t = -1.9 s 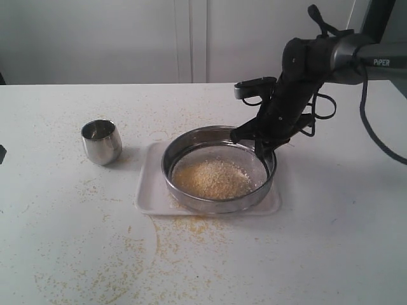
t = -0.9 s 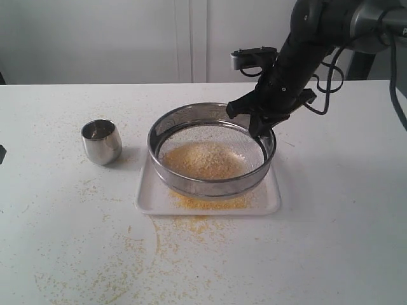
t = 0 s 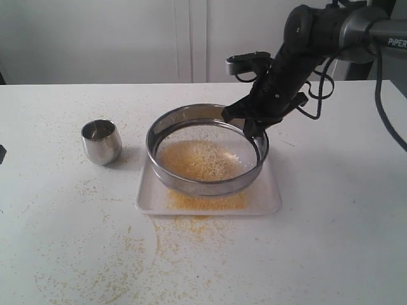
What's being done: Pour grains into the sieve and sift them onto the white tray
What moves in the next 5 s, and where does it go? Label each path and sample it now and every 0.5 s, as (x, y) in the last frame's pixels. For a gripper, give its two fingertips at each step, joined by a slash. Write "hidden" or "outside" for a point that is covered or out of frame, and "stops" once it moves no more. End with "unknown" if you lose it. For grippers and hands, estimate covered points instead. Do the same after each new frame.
round metal sieve: (207, 151) (215, 146) (210, 146) (217, 149) (214, 148) (209, 146) (218, 144) (218, 143) (212, 137) (210, 139) (207, 142)
robot's right gripper: (248, 134)/(250, 133) (255, 130)/(257, 130) (249, 134)/(251, 134) (260, 137)/(262, 137) (252, 133)/(254, 132) (247, 133)/(249, 133) (258, 131)/(260, 131) (258, 128)/(260, 128) (252, 126)/(254, 125) (247, 129)/(249, 129) (248, 133)/(250, 132)

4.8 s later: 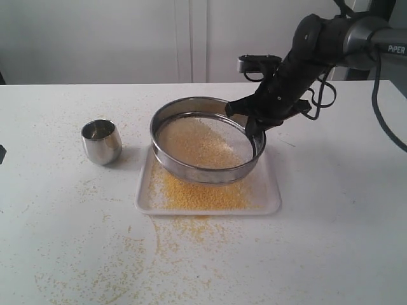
round metal sieve: (208, 141) (205, 144) (203, 146) (202, 149) (203, 152) (205, 156) (204, 156) (205, 163) (205, 168) (204, 160) (204, 151)
robot's right gripper: (248, 133)/(250, 133) (245, 135)/(247, 134) (241, 137)/(243, 137) (245, 137)/(247, 137) (243, 137)/(245, 137) (241, 140)/(243, 140) (238, 141)/(240, 140) (238, 142)/(239, 142) (240, 154)/(242, 154) (231, 141)/(232, 141) (239, 139)/(241, 139)

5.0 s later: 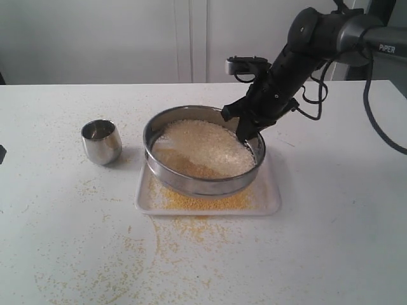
round metal sieve: (204, 151) (207, 151) (210, 151) (209, 150) (204, 150) (202, 146) (199, 142) (192, 138) (194, 141) (199, 148) (205, 158)
robot's right gripper: (239, 139)/(241, 139) (243, 136)/(245, 136) (241, 136)/(243, 136) (249, 129)/(251, 128) (246, 125)/(248, 125) (235, 125)/(237, 124) (235, 121)/(237, 120) (230, 125)/(232, 124) (234, 129)/(235, 129) (236, 123)/(238, 123) (238, 128)/(240, 127)

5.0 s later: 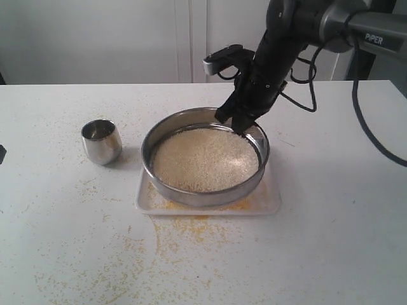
round metal sieve: (205, 158) (203, 159) (202, 159) (202, 151) (196, 149) (203, 153) (204, 145) (204, 135) (206, 135) (212, 149) (204, 161)
robot's right gripper: (238, 128)/(240, 127) (233, 122)/(234, 122) (233, 132)/(234, 131) (241, 126)/(243, 126) (228, 128)/(229, 127) (239, 132)/(241, 131) (239, 130)/(241, 130) (242, 118)/(244, 118) (244, 111)/(246, 110) (252, 123)/(254, 122) (236, 131)/(238, 131)

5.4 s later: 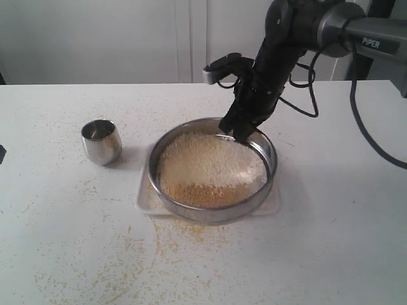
round metal sieve: (212, 171) (199, 142) (201, 146) (202, 150) (203, 154) (204, 158) (205, 162) (202, 158) (198, 153) (195, 149) (254, 115)
robot's right gripper: (238, 137)/(240, 136) (235, 129)/(237, 128) (243, 134)/(245, 133) (234, 138)/(236, 137) (251, 142)/(252, 141) (247, 131)/(249, 130) (240, 135)/(241, 134) (224, 130)/(226, 129) (231, 125)/(232, 124) (230, 124)/(231, 124) (299, 102)/(301, 102)

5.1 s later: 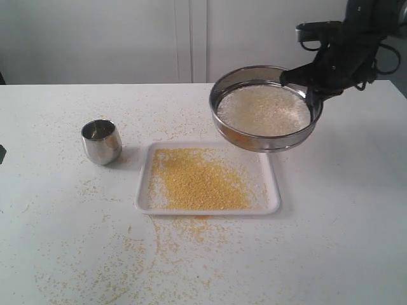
round metal sieve: (266, 109) (295, 127) (324, 146) (333, 155) (331, 157) stops
robot's right gripper: (312, 101)/(314, 101) (372, 127)/(374, 127) (383, 151)/(386, 151) (382, 154)/(384, 154) (379, 156)/(382, 156) (372, 162)/(386, 163) (391, 126)/(395, 126) (383, 134)/(383, 134) outside outside outside

